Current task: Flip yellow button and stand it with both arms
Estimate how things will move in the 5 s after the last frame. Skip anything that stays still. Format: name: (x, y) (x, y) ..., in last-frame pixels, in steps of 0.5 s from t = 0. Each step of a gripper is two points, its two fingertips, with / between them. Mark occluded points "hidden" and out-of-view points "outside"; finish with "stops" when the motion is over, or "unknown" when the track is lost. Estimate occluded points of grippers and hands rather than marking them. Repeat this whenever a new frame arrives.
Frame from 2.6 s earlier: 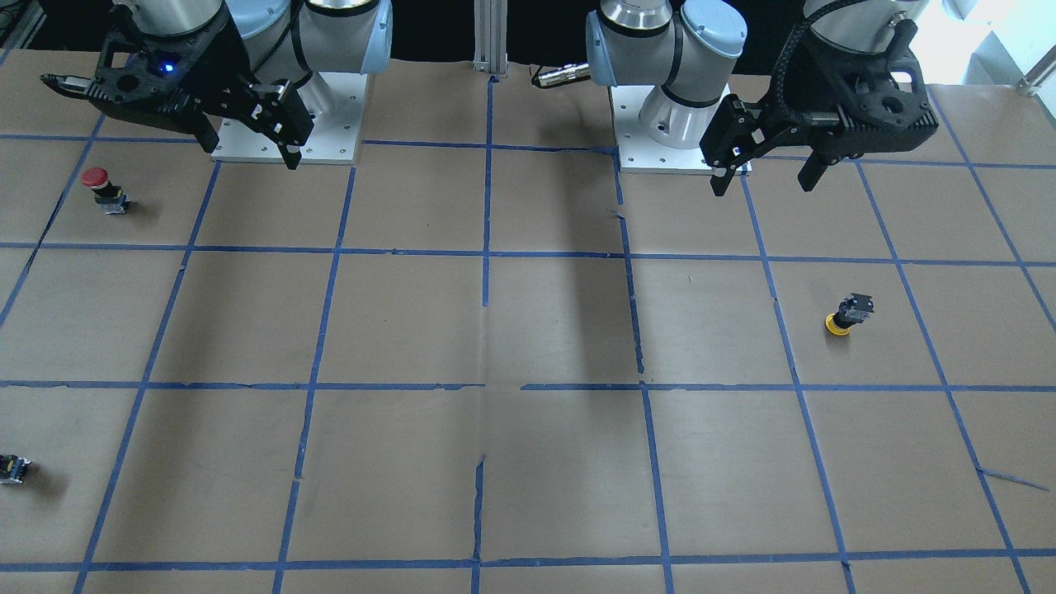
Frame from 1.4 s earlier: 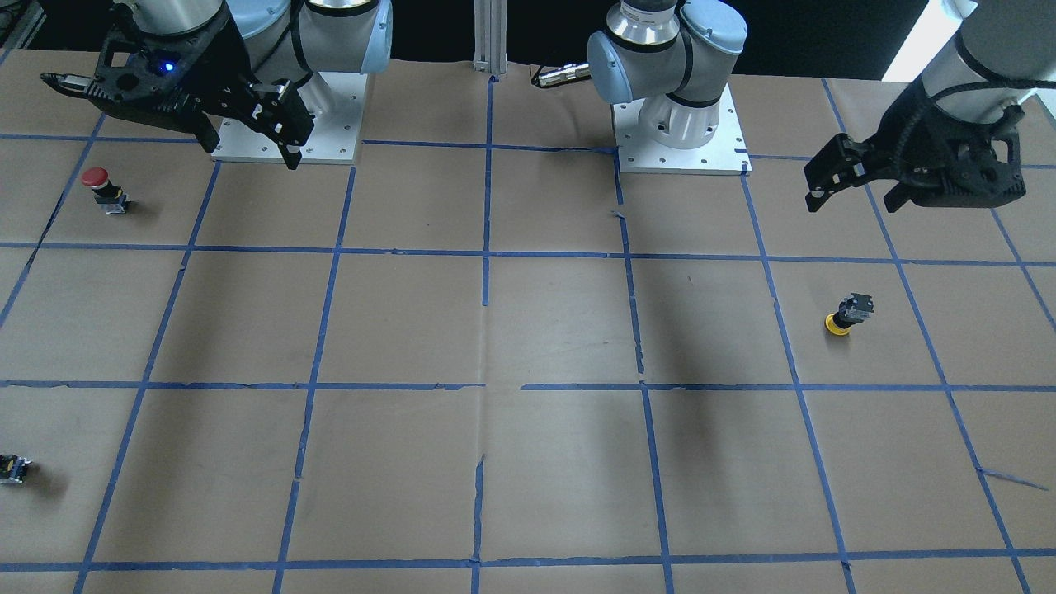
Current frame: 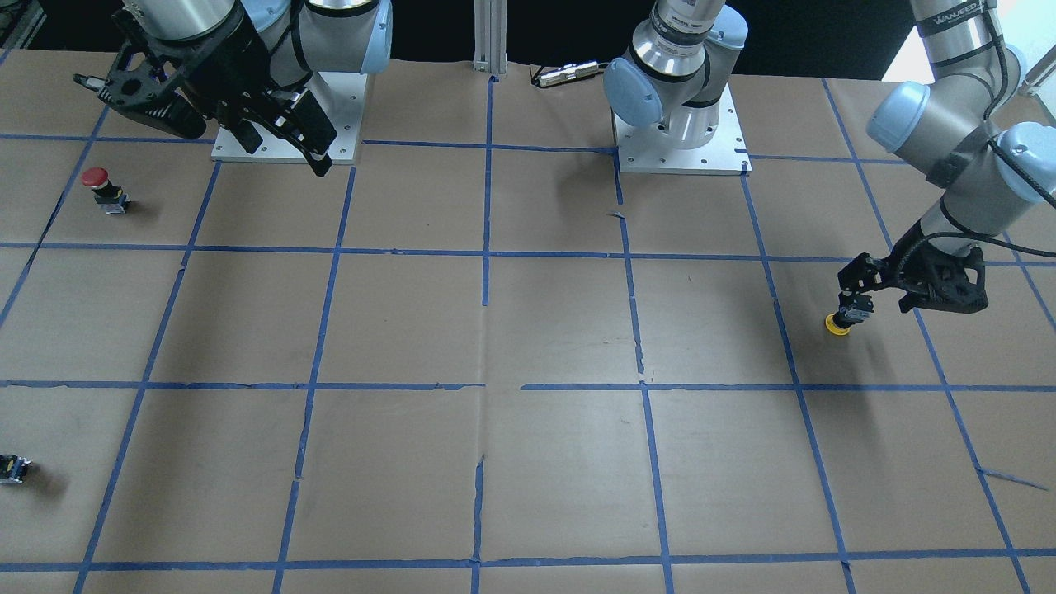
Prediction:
yellow push button: (850, 314) (850, 314) (848, 313) (826, 310) (805, 307) (750, 285) (648, 236) (611, 203) (574, 171) (540, 140) (540, 140)
robot's left gripper: (898, 308)/(843, 302) (887, 312)/(833, 305) (878, 317)/(830, 309) (867, 318)/(844, 314) (852, 317)/(829, 311) (767, 296)/(747, 286) (659, 241)/(645, 224) (579, 189)/(570, 167) (554, 157)/(551, 129) stops
robot's right gripper: (323, 171)/(260, 150) (341, 182)/(288, 157) (351, 187)/(303, 160) (367, 189)/(324, 160) (396, 199)/(365, 166) (419, 209)/(397, 169) (432, 214)/(417, 167) (455, 192)/(445, 143) (474, 177)/(462, 128) (489, 160)/(478, 113) (500, 157)/(489, 112)

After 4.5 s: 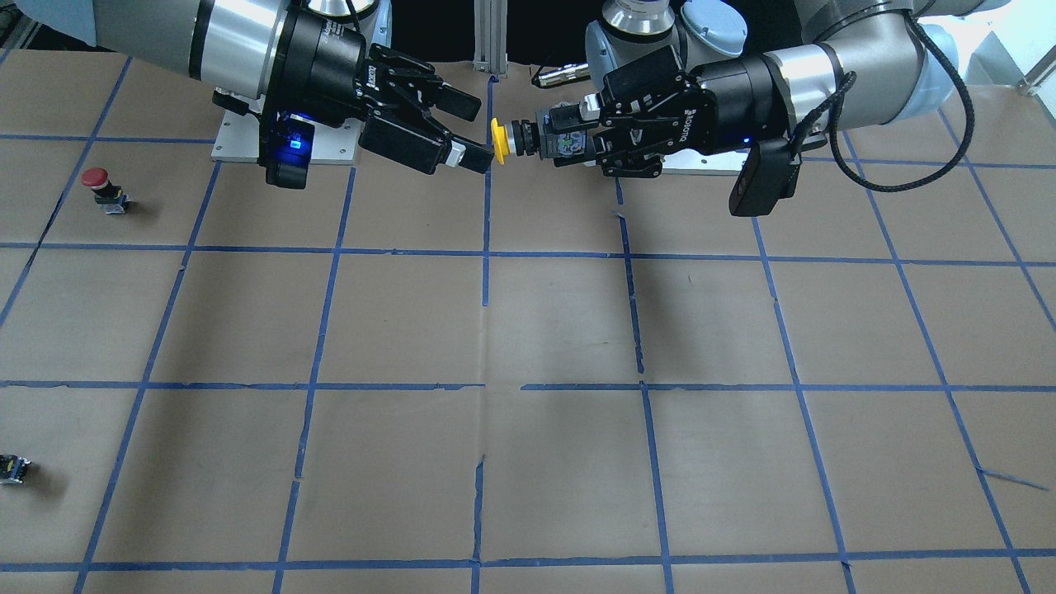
yellow push button: (540, 140) (540, 140) (540, 140) (539, 140) (538, 140) (530, 144) (481, 175) (381, 243) (276, 246) (170, 246) (120, 266)
robot's left gripper: (550, 153)/(549, 124) (549, 157)/(548, 130) (549, 156)/(548, 128) (549, 154)/(548, 126) (549, 154)/(548, 127) (557, 165)/(555, 114) (578, 188)/(559, 139) (634, 221)/(592, 191) (733, 259)/(670, 244) (785, 226)/(707, 221) (780, 203)/(704, 201)
robot's right gripper: (489, 160)/(478, 112) (499, 156)/(489, 111) (505, 167)/(495, 124) (513, 156)/(507, 131) (513, 156)/(508, 135) (510, 159)/(505, 137) (451, 193)/(451, 170) (356, 252)/(354, 233) (253, 275)/(244, 255) (152, 257)/(139, 233) (92, 278)/(83, 253)

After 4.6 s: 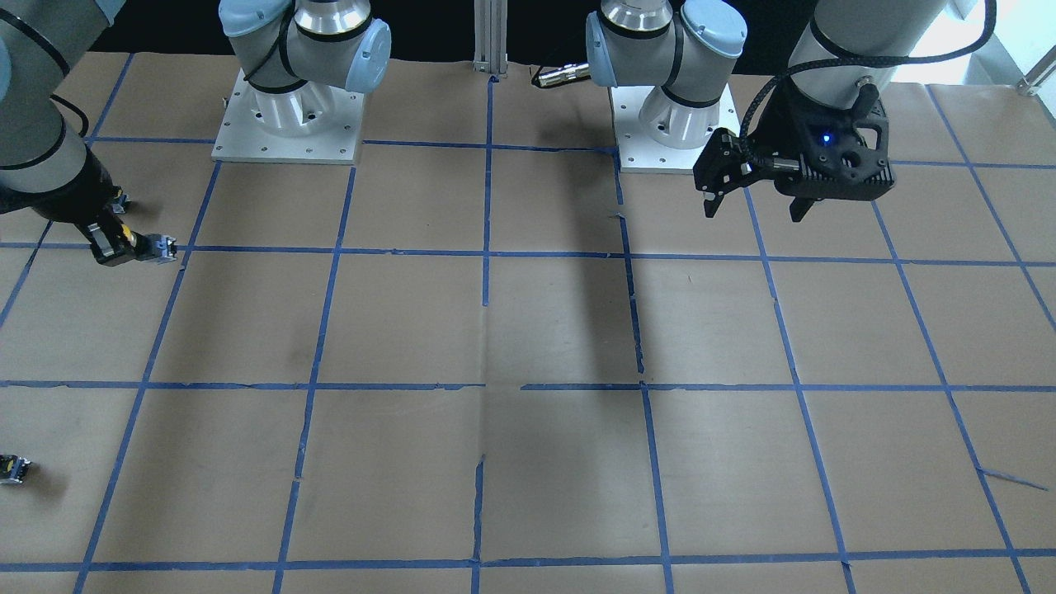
yellow push button: (148, 246) (113, 272) (77, 297) (56, 312) (57, 312) (65, 307) stops
robot's left gripper: (788, 217)/(710, 213) (777, 204)/(701, 201) (775, 206)/(700, 203) (780, 207)/(704, 204) (786, 207)/(709, 204) (789, 206)/(711, 204) (790, 206)/(712, 203) (792, 205)/(713, 202) (798, 205)/(720, 202) (801, 206)/(723, 203) (810, 205)/(730, 202)
robot's right gripper: (132, 257)/(120, 231) (87, 284)/(79, 259) (55, 309)/(50, 284) (35, 325)/(32, 299) (41, 323)/(37, 297) (51, 320)/(46, 291) (49, 321)/(34, 263) (53, 294)/(24, 238) (58, 260)/(7, 206) (212, 190)/(136, 157) (306, 161)/(231, 144)

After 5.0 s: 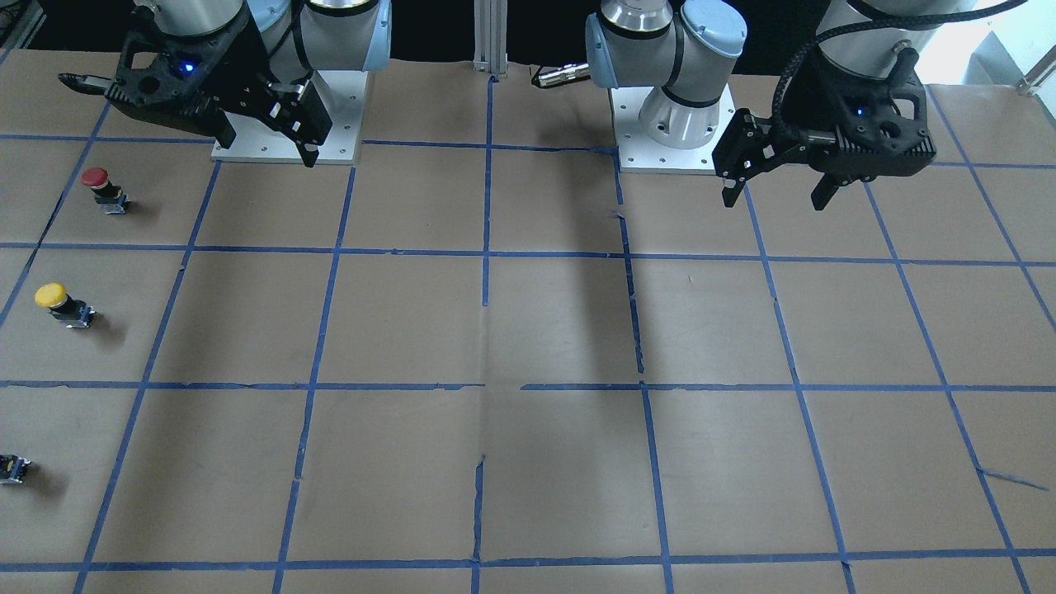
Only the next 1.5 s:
robot's right gripper: (307, 162)/(231, 144) (290, 170)/(217, 153) (281, 170)/(208, 152) (281, 168)/(208, 151)

